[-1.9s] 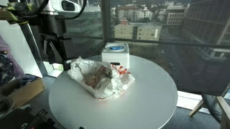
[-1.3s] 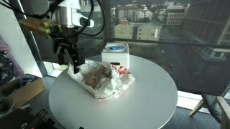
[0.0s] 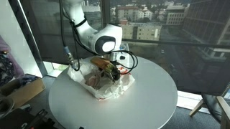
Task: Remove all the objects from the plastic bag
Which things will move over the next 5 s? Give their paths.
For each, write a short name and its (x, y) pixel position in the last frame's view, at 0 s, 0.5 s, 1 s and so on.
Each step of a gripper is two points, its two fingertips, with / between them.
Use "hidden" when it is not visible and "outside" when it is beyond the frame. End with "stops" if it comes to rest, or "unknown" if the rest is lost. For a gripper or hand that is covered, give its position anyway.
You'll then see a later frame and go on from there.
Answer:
white towel: (104, 75) (103, 79) (103, 80) (98, 71) (92, 62) (88, 51) (103, 24) (139, 34) (151, 80) (149, 94) (147, 109)
gripper: (113, 83)/(103, 77) (109, 90)/(100, 84) (105, 90)/(101, 88) (99, 83)/(97, 82) (86, 66)/(84, 65) (80, 40)/(78, 40) (94, 9)/(92, 9) (136, 17)/(134, 16) (148, 71)/(146, 69) (151, 82)/(149, 80) (152, 78)/(143, 70)

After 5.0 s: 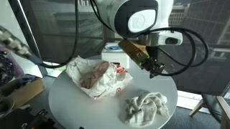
pale pink cloth: (92, 80) (92, 80) (92, 80) (92, 80) (92, 80) (91, 81) (90, 80) (89, 75) (89, 63) (91, 43) (101, 24)
gripper: (152, 78)/(143, 70) (118, 73)/(107, 65) (100, 74)/(88, 70) (101, 81)/(89, 78) (104, 86)/(93, 84) (101, 88)/(92, 87) (96, 87)/(94, 87) (92, 75)/(90, 76) (88, 56)/(87, 57) (86, 32)/(84, 32) (95, 5)/(93, 6)

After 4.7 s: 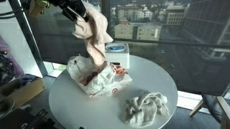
pale pink cloth: (93, 33) (113, 24) (133, 44) (138, 75) (136, 88) (138, 99) (140, 102) stops
gripper: (88, 20)/(87, 20) outside (134, 22)/(132, 21) (136, 63)/(134, 62) (136, 69)/(134, 68) (138, 70)/(130, 65) (115, 63)/(103, 60) (95, 58)/(85, 55) (101, 69)/(91, 66) (94, 79)/(83, 75) (97, 85)/(86, 83)

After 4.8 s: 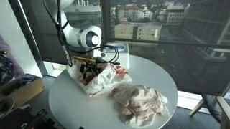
red plush radish with green leaves: (92, 80) (92, 80) (92, 80) (92, 80) (92, 80) (93, 80) (95, 78) (95, 71) (93, 61) (93, 42) (113, 32)
gripper: (96, 82)/(85, 80) (97, 85)/(85, 84) (93, 80)/(82, 79) (97, 80)/(86, 81) (95, 82)/(87, 82) (93, 81)/(91, 81) (94, 77)/(92, 77) (95, 74)/(93, 75) (89, 61)/(88, 61) (88, 39)/(87, 40) (107, 29)/(105, 29)

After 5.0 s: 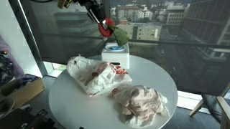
red plush radish with green leaves: (113, 32) (137, 52) (140, 76) (139, 89) (120, 95) (108, 98) stops
gripper: (107, 29)/(105, 29) (131, 47)/(129, 46) (135, 74)/(134, 72) (137, 78)/(131, 73) (140, 66)/(128, 61) (114, 56)/(104, 53) (90, 61)/(81, 59) (84, 67)/(75, 64) (89, 72)/(80, 69) (97, 81)/(87, 77) (99, 87)/(89, 83)

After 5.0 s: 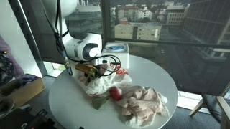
gripper: (99, 87)/(89, 83) (104, 80)/(94, 78) (111, 80)/(101, 78) (109, 81)/(100, 79) (112, 76)/(103, 74) (116, 77)/(107, 75) (114, 77)/(105, 74) (114, 78)/(105, 75) (119, 77)/(111, 74) (119, 81)/(111, 78) (117, 81)/(112, 79)

